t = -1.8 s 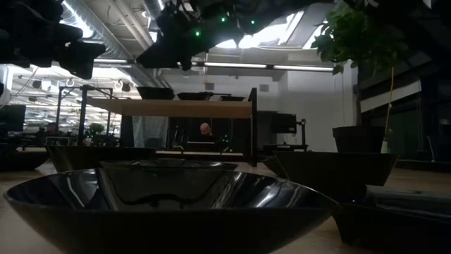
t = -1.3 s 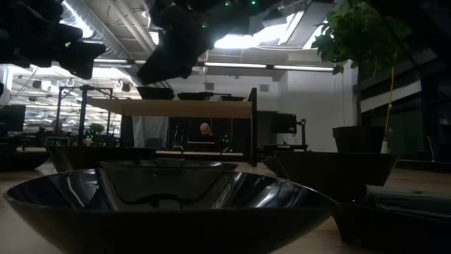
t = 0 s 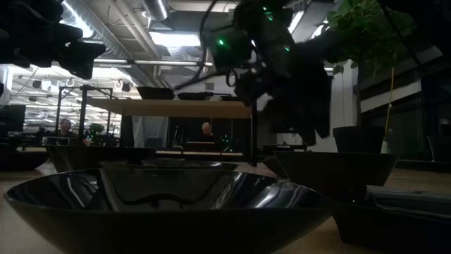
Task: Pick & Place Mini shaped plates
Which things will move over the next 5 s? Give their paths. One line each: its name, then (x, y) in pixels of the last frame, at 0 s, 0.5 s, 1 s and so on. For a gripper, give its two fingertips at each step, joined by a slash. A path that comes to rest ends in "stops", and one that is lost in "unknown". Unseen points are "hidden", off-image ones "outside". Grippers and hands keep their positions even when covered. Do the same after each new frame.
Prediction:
mini round black dish: hidden hidden hidden hidden hidden (274, 138) (241, 105) (211, 70) (196, 53) (199, 68) (199, 86)
robot's right gripper: (320, 147)/(307, 153) (312, 148)/(304, 146) (295, 169)/(291, 160) (294, 167)/(293, 163) (294, 166)/(294, 166) (273, 130)/(273, 130) (243, 93)/(243, 93) (213, 53)/(213, 53) (200, 42)/(200, 42) (201, 66)/(201, 66) (202, 75)/(203, 75)

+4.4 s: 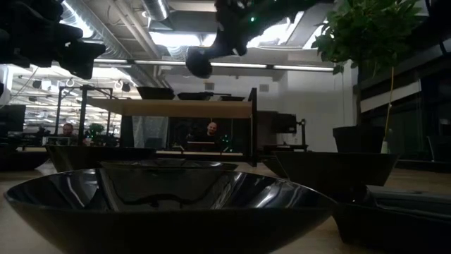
mini round black dish: (199, 64) (199, 85) (196, 90) (192, 94) stops
mini oval black dish: (295, 168) (295, 168) (295, 168) (295, 168) (295, 168) (295, 168) (295, 168) (295, 168) (305, 160) (300, 160) (277, 134)
robot's right gripper: (202, 59)/(202, 59) (202, 75)/(203, 75) (197, 68)/(199, 69) (186, 47)/(189, 62) (212, 73)/(211, 88) (257, 88)/(245, 99) (303, 138)/(286, 137) (322, 173)/(305, 163) (323, 185)/(314, 178) (309, 166)/(309, 166) (281, 130)/(281, 130)

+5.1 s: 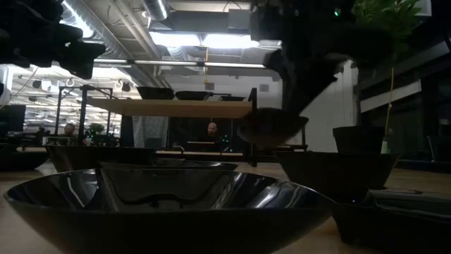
mini oval black dish: (272, 128) (238, 89) (214, 60) (197, 49) (190, 46) (194, 65) (199, 85) (196, 90) (194, 95) stops
robot's right gripper: (275, 123)/(274, 123) (243, 83)/(243, 83) (215, 53)/(215, 53) (202, 48)/(202, 48) (193, 43)/(193, 43) (195, 67)/(195, 67) (198, 79)/(199, 79) (194, 79)/(197, 77) (205, 86)/(202, 84) (232, 82)/(223, 85) (299, 88)/(283, 92)

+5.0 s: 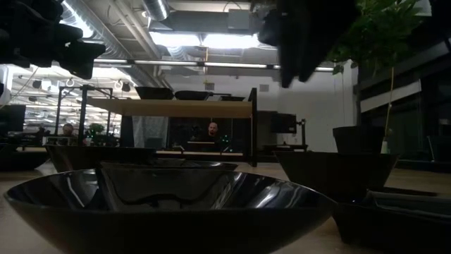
mini square black dish: hidden hidden hidden hidden hidden hidden hidden hidden (409, 123) (356, 124) (294, 120)
robot's right gripper: (299, 88)/(283, 92) (381, 87)/(364, 85) outside/(439, 96) outside outside outside outside outside (402, 131)/(402, 131) (339, 128)/(339, 128) (279, 120)/(279, 120)

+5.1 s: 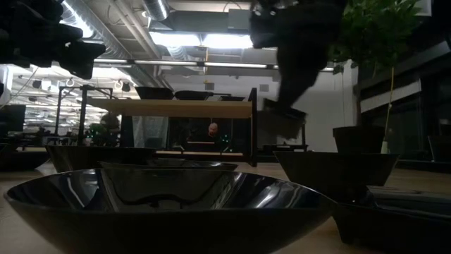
mini square black dish: (282, 119) (252, 92) (223, 66) (217, 64) (228, 78) (234, 89) (236, 99) stops
robot's right gripper: (266, 115)/(266, 115) (220, 82)/(220, 82) (204, 48)/(204, 48) (215, 63)/(215, 62) (230, 84)/(230, 83) (232, 87)/(232, 86) (230, 89)/(235, 87) (214, 77)/(221, 80) (205, 65)/(213, 72) (239, 70)/(246, 83) (412, 96)/(366, 105)

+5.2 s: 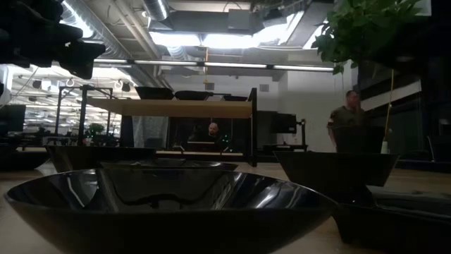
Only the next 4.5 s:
robot's right gripper: outside outside (364, 21)/(348, 35) (314, 41)/(312, 53) (294, 28)/(294, 40) (288, 15)/(287, 32) (291, 22)/(289, 38) (293, 37)/(295, 53) (302, 50)/(303, 67) (282, 42)/(281, 59)

